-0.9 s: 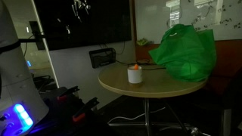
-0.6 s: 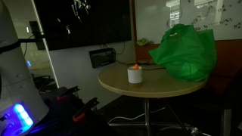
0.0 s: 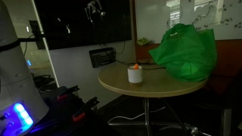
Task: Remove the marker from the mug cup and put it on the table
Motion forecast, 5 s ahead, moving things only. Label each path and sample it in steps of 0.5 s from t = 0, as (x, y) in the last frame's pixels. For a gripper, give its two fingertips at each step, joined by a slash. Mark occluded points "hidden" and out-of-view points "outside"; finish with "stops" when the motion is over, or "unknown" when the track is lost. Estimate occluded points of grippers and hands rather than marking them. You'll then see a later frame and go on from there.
gripper: (104, 22)/(96, 26) (121, 38)/(111, 40) (128, 42)/(118, 45) (128, 44)/(118, 46) (132, 50)/(124, 51) (134, 60)/(125, 60) (135, 65)/(129, 65) (135, 68)/(130, 68) (137, 69)/(132, 68) (137, 70)/(133, 70) (137, 72)/(135, 72)

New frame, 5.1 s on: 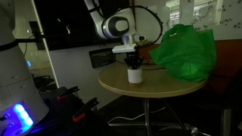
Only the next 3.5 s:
orange marker: (135, 73) (137, 67) (137, 52) (123, 59) (114, 66) (116, 71) (126, 76) (127, 76)
gripper: (138, 72)/(135, 72) (140, 64)/(137, 64) (139, 49)/(136, 49) (126, 57)/(124, 56) (117, 64)/(115, 63) (118, 69)/(117, 68) (125, 62)/(119, 59) (126, 58)/(119, 55)

